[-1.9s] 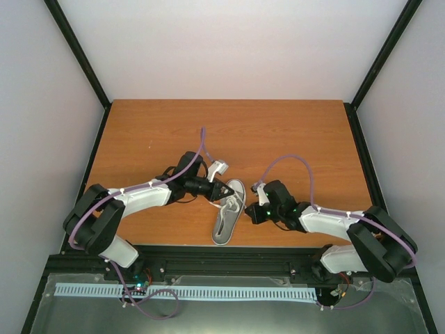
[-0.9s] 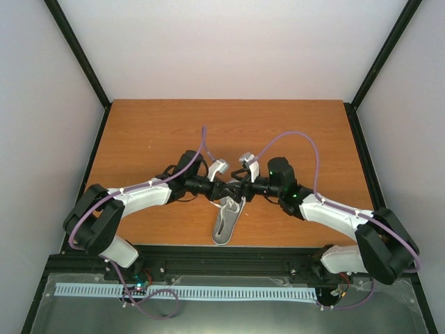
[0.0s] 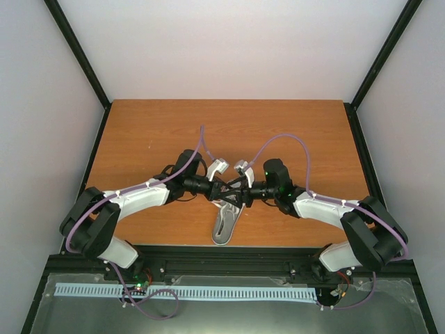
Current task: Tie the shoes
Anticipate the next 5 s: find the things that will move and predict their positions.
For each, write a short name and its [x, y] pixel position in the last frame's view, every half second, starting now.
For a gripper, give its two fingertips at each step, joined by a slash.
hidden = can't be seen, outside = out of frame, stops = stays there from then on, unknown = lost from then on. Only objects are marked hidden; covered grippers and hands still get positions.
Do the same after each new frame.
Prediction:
robot's left gripper: [235, 192]/[235, 192] [234, 196]/[235, 196] [234, 195]/[234, 195] [233, 196]/[233, 196] [235, 192]/[235, 193] [234, 190]/[234, 190] [224, 179]/[234, 186] [215, 188]/[222, 194] [222, 198]/[228, 203] [222, 198]/[229, 203] [224, 195]/[232, 201]
robot's right gripper: [220, 197]/[225, 188] [221, 199]/[224, 192] [219, 203]/[222, 195] [220, 203]/[222, 197] [220, 202]/[225, 194] [223, 198]/[223, 198] [227, 195]/[227, 195] stops

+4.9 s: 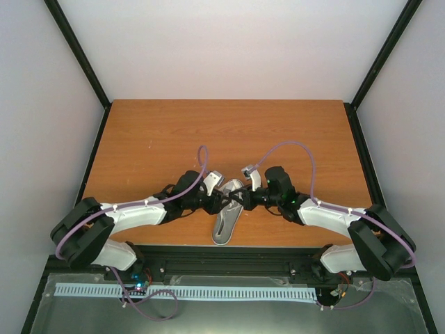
robot's left gripper: [224, 195]/[231, 201] [228, 197]/[232, 200] [231, 196]/[231, 196] [223, 194]/[223, 194] [217, 197]/[217, 197] [216, 199]/[216, 199] [217, 198]/[217, 198] [202, 194]/[202, 194] [172, 203]/[172, 203] [162, 206]/[162, 206] [160, 213]/[172, 206]
robot's right gripper: [229, 195]/[229, 195] [229, 194]/[229, 194] [230, 195]/[230, 195] [226, 197]/[236, 192] [245, 193]/[259, 190] [244, 208]/[252, 205] [237, 204]/[241, 201] [252, 194]/[252, 194] [287, 203]/[287, 203] [302, 207]/[302, 207] [296, 208]/[296, 208]

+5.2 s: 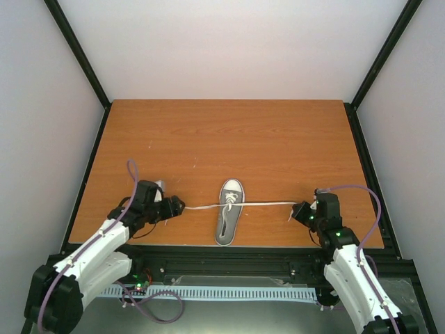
white shoelace: [232, 204] [234, 203] [234, 203] [234, 203] [234, 203] [234, 203] [234, 202] [234, 202] [233, 198] [226, 198] [223, 199]
robot's left gripper: [168, 211]/[185, 205] [195, 203]/[207, 208] [205, 201]/[214, 207] [211, 204]/[220, 212] [213, 204]/[217, 208] [215, 201]/[215, 201] [216, 198]/[216, 198] [218, 197]/[218, 197] [221, 198]/[221, 198] [223, 198]/[223, 198] [225, 197]/[225, 197]
robot's right gripper: [294, 207]/[294, 207] [291, 204]/[291, 204] [290, 204]/[290, 204] [289, 205]/[289, 205] [289, 205]/[289, 205] [289, 203]/[289, 203] [289, 205]/[289, 205] [288, 205]/[288, 205] [281, 166]/[281, 166] [229, 166]/[229, 166] [216, 173]/[226, 173]

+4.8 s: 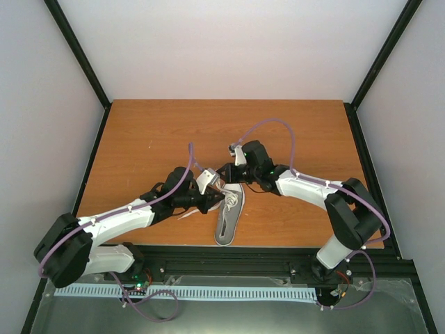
robot's left gripper: [225, 197]/[225, 197] [225, 196]/[225, 196] [225, 197]/[225, 197] [225, 197]/[225, 197] [227, 195]/[227, 195] [221, 189]/[229, 194] [202, 178]/[216, 180] [209, 180]/[222, 181] [216, 181]/[216, 181] [217, 180]/[217, 180] [227, 226]/[227, 226]
robot's right gripper: [216, 173]/[217, 173] [228, 165]/[245, 165] [231, 193]/[248, 186] [216, 207]/[229, 197] [218, 201]/[227, 195] [225, 195]/[225, 195] [228, 197]/[228, 197] [227, 197]/[227, 197] stops

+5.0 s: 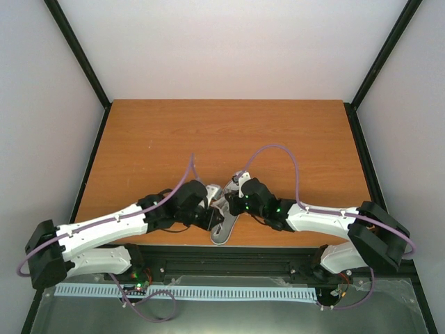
robot's left gripper: [223, 220]/[223, 220] [233, 233]/[242, 238] [211, 200]/[225, 203] [219, 191]/[230, 192] [226, 191]/[226, 191] [223, 197]/[223, 197] [222, 198]/[222, 198] [222, 202]/[222, 202] [218, 214]/[218, 214] [207, 220]/[213, 221] [207, 208]/[217, 210]
robot's right gripper: [225, 195]/[225, 195] [225, 194]/[225, 194] [226, 198]/[226, 198] [222, 199]/[222, 199] [220, 200]/[222, 199] [219, 216]/[228, 210] [223, 222]/[228, 218] [230, 217]/[230, 217] [241, 211]/[241, 211] stops

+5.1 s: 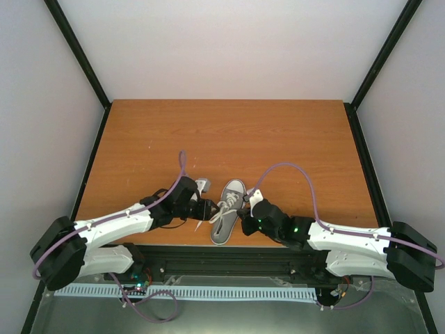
robot's left gripper: [211, 208]/[219, 209] [216, 206]/[220, 206] [218, 206]/[218, 206] [217, 206]/[217, 206] [220, 208]/[221, 208] [205, 198]/[214, 198] [211, 203]/[217, 203] [215, 204]/[221, 205] [217, 204]/[222, 204] [222, 204]/[222, 204] [221, 203]/[221, 203]
robot's right gripper: [238, 211]/[238, 211] [238, 211]/[238, 211] [227, 206]/[227, 206] [222, 207]/[222, 207] [222, 205]/[222, 205] [223, 206]/[223, 206] [223, 206]/[223, 206] [223, 206]/[223, 206] [224, 206]/[224, 206] [224, 206]/[224, 206] [223, 206]/[232, 201]

